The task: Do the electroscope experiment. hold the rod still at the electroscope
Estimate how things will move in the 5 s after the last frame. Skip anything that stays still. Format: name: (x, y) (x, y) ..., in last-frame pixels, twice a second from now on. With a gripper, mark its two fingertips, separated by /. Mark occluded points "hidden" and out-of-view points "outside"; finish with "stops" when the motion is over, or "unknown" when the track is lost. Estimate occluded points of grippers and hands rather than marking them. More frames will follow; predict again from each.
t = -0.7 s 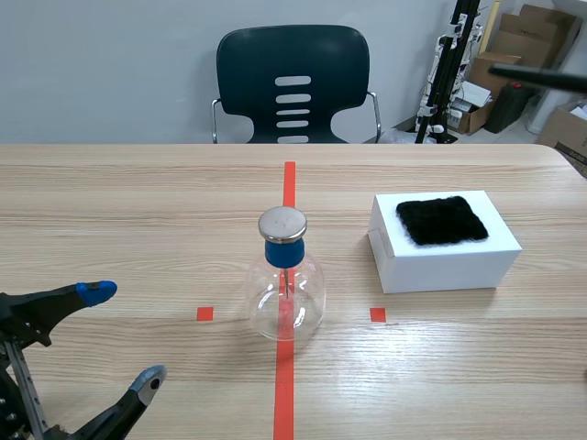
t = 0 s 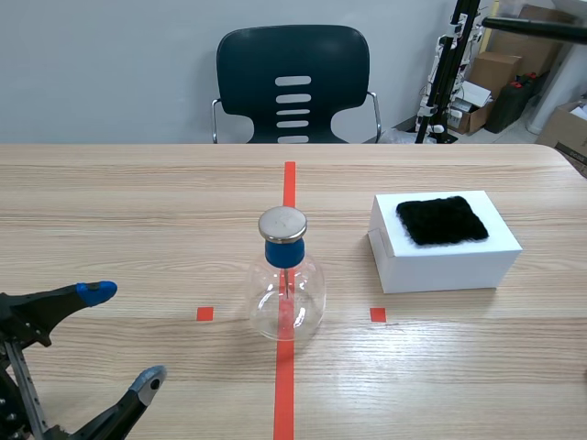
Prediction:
black rod with red handle: (539, 29) (515, 32) (490, 34) (455, 64) (419, 120) (410, 145) (409, 151) stops
robot's right gripper: outside outside outside (570, 31)/(573, 21) (509, 86)/(509, 78) (501, 108)/(501, 101) (497, 112)/(496, 105) stops

